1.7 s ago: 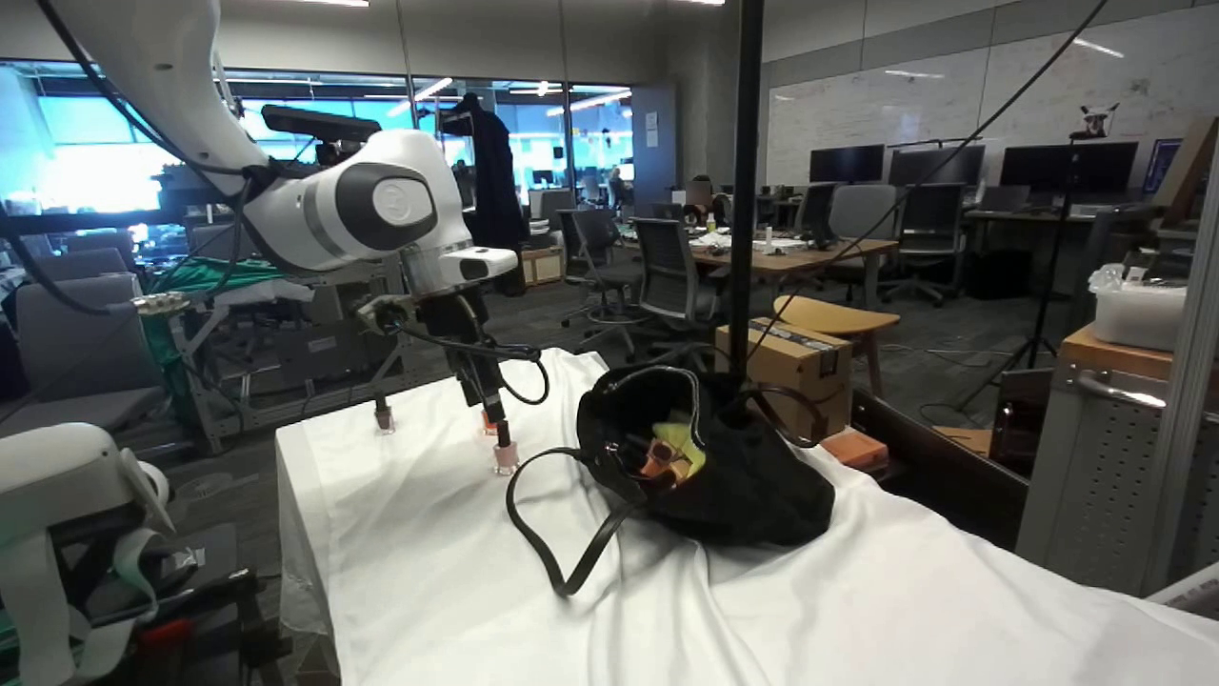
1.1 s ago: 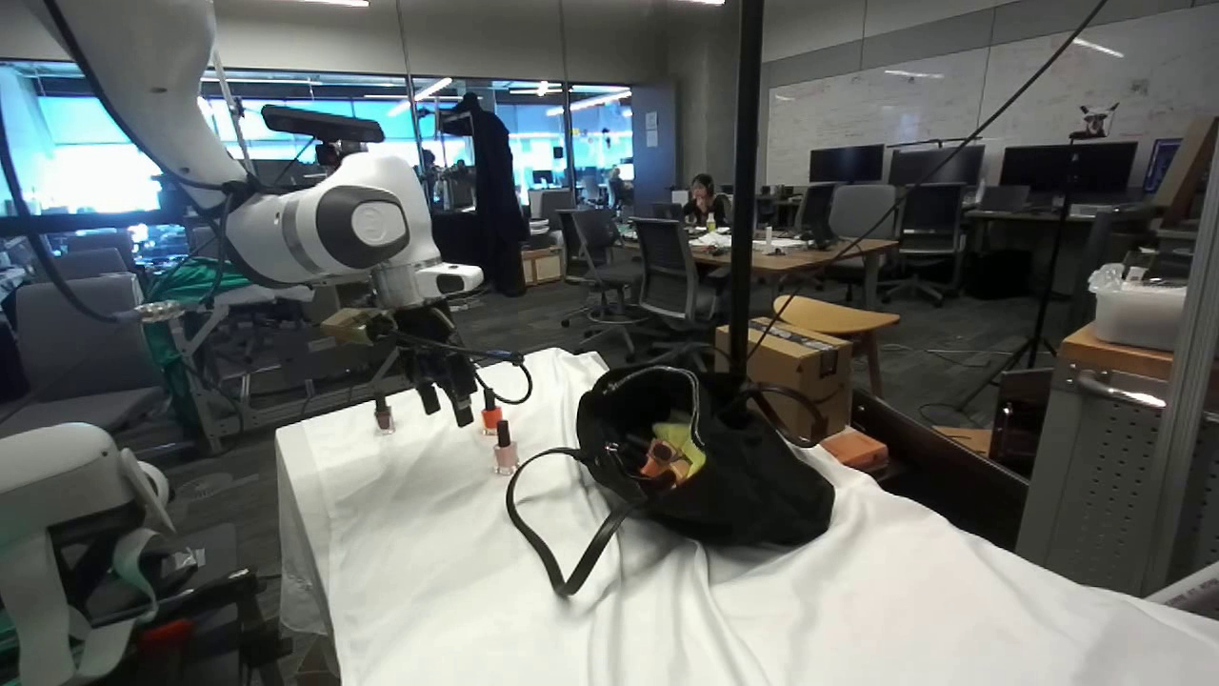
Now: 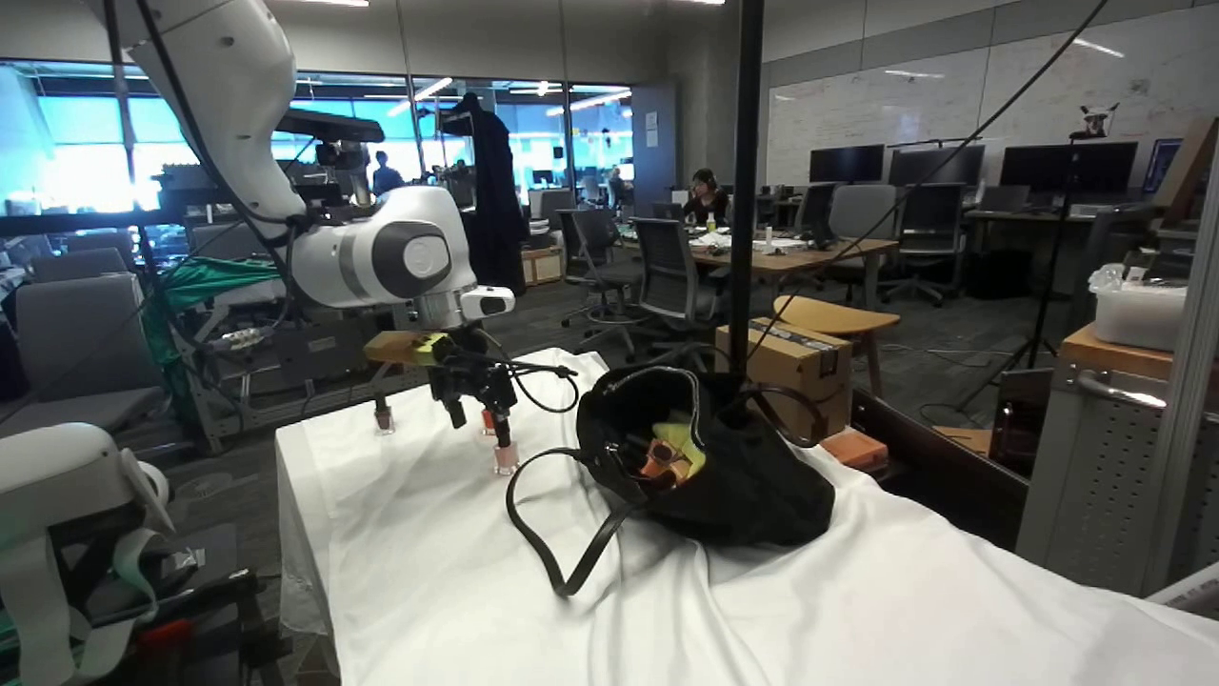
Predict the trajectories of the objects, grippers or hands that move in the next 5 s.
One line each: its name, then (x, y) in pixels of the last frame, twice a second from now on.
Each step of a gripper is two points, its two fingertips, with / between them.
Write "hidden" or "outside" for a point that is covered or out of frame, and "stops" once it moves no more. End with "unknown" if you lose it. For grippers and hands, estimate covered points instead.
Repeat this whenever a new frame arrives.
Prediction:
pink nail polish bottle: (505, 450) (505, 450) (505, 450) (505, 450) (505, 450) (504, 450) (503, 450) (511, 437) (526, 416) (540, 396) (565, 394)
gripper: (502, 433)/(462, 426) (517, 435)/(473, 430) (519, 442)/(472, 439) (523, 449)/(474, 447) (527, 460)/(478, 456) (531, 461)/(483, 457) (523, 467)/(495, 465) (521, 466)/(500, 465) (528, 450)/(507, 448) (551, 414)/(531, 413) (593, 406)/(574, 404)

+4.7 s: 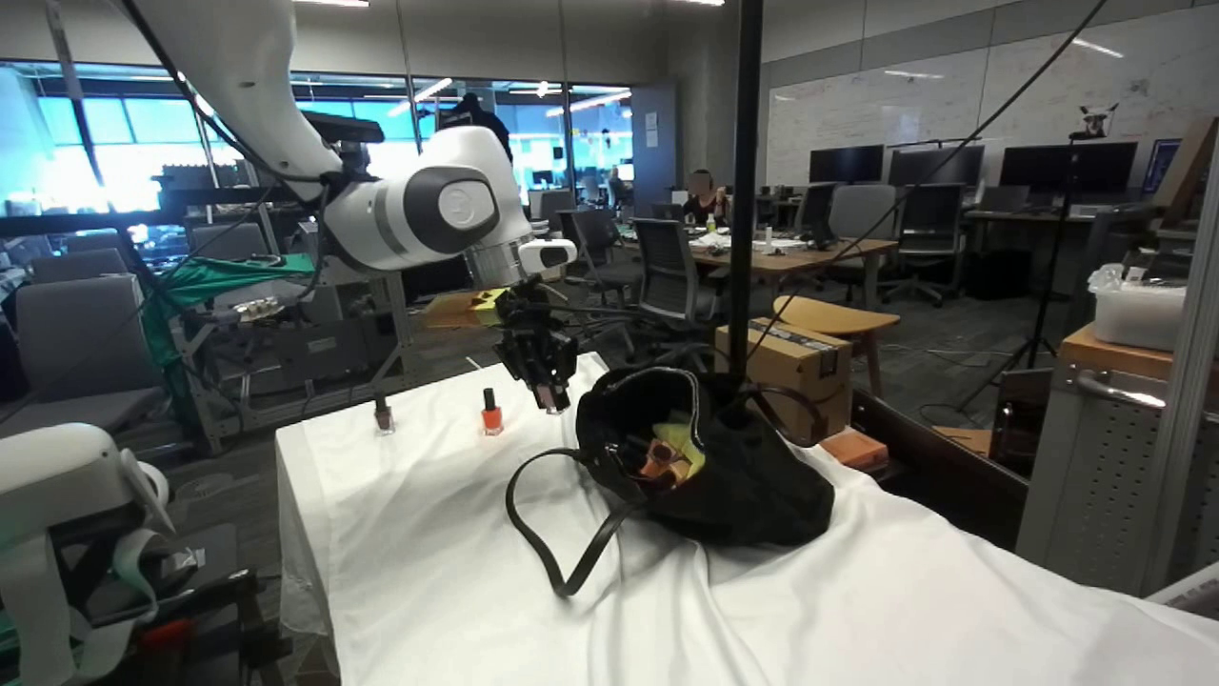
pink nail polish bottle: (545, 389) (575, 397) (606, 404) (635, 413) (645, 432) (653, 448) stops
gripper: (565, 407)/(545, 405) (605, 407)/(586, 405) (631, 413)/(613, 410) (649, 423)/(632, 419) (653, 423)/(637, 418) (661, 420)/(630, 411) (650, 423)/(615, 412) (591, 432)/(559, 419) (517, 427)/(488, 415) (469, 415)/(440, 404) (453, 409)/(422, 398)

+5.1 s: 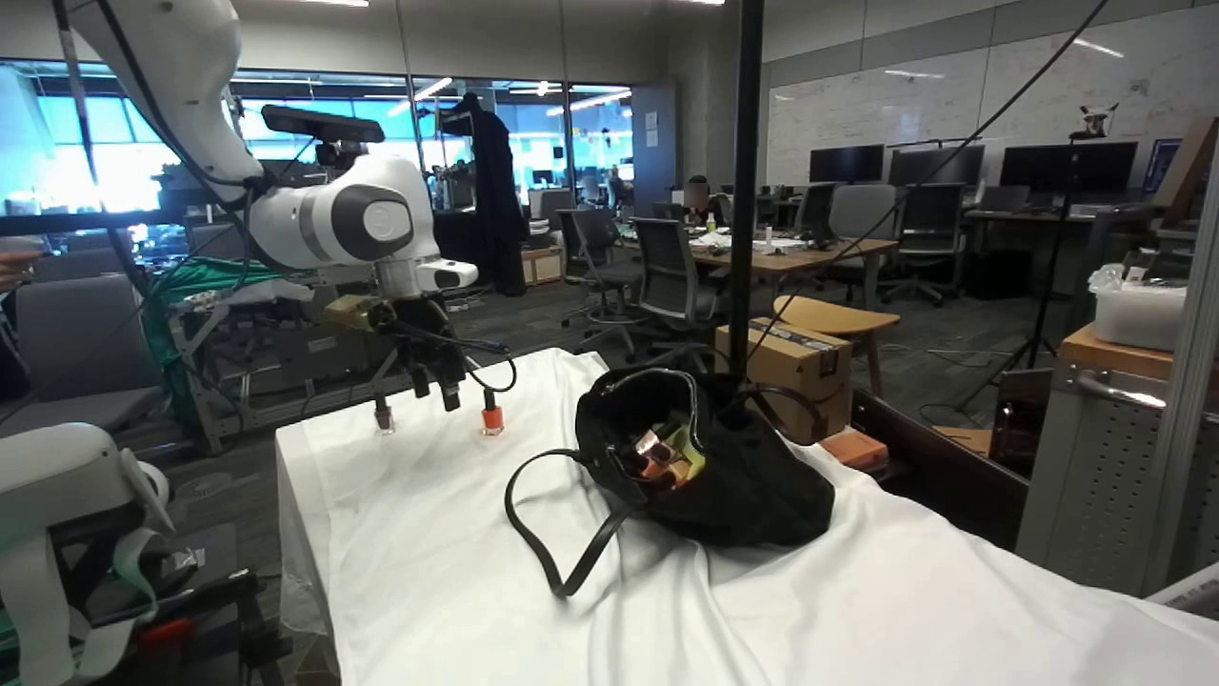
gripper: (454, 408)/(425, 396) (472, 401)/(460, 384) (475, 403)/(477, 384) (477, 413)/(489, 392) (478, 421)/(493, 400) (487, 427)/(502, 406) (494, 432)/(509, 410) (497, 440)/(513, 417) (500, 436)/(515, 413) (501, 430)/(516, 407) (495, 422)/(510, 401)

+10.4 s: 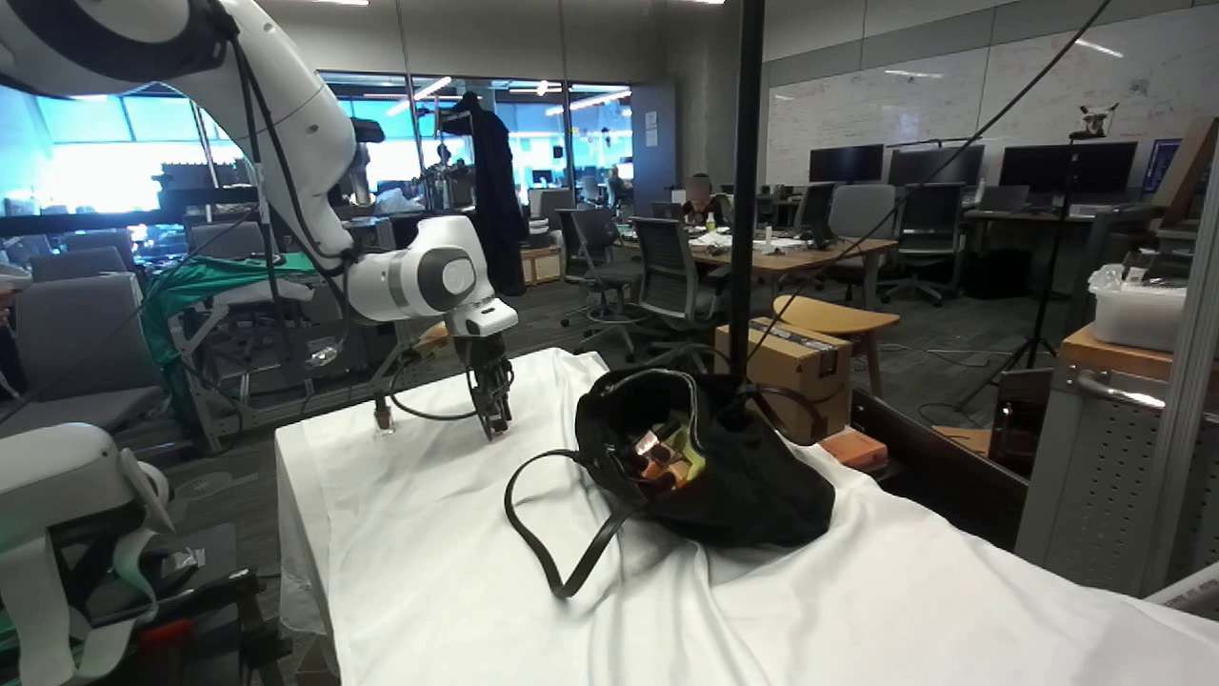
orange nail polish bottle: (495, 414) (500, 408) (509, 398) (534, 382) (573, 386) (612, 391) (643, 398) (639, 433) (636, 443) stops
gripper: (502, 429)/(506, 419) (502, 430)/(505, 420) (513, 414)/(515, 404) (539, 390)/(541, 380) (579, 383)/(579, 372) (628, 397)/(626, 385) (661, 411)/(658, 400) (672, 417)/(666, 398) (656, 414)/(647, 388) (594, 414)/(583, 390) (506, 416)/(492, 396)

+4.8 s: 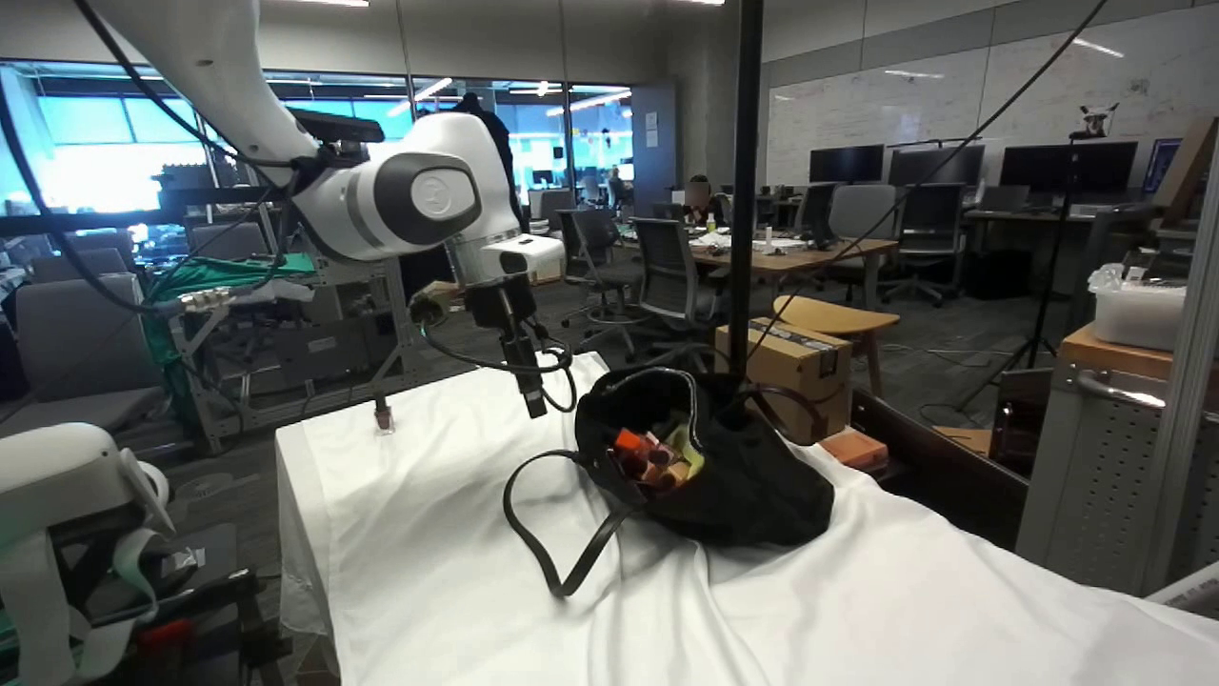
gripper: (542, 414)/(530, 393) (461, 414)/(444, 397) (425, 398)/(405, 384) (415, 392)/(400, 377) (408, 392)/(397, 375) (402, 395)/(393, 377) (390, 404)/(382, 386) (385, 415)/(377, 396) (385, 426)/(378, 406) stops

